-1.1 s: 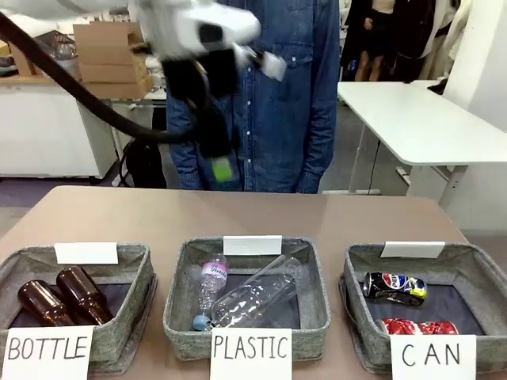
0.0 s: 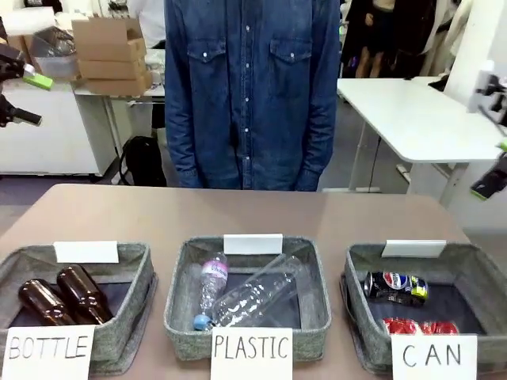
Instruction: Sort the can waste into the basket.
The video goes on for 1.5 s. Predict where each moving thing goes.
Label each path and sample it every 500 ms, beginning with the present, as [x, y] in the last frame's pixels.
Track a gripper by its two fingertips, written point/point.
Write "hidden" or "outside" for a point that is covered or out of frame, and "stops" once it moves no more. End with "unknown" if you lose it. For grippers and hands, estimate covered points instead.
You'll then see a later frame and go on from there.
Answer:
robot's left gripper: [55, 92]/[45, 123] [64, 95]/[69, 137] [102, 100]/[108, 143] [104, 104]/[110, 147]
robot's right gripper: [479, 197]/[504, 154] [390, 142]/[411, 94] [368, 134]/[370, 94] [364, 144]/[364, 105]

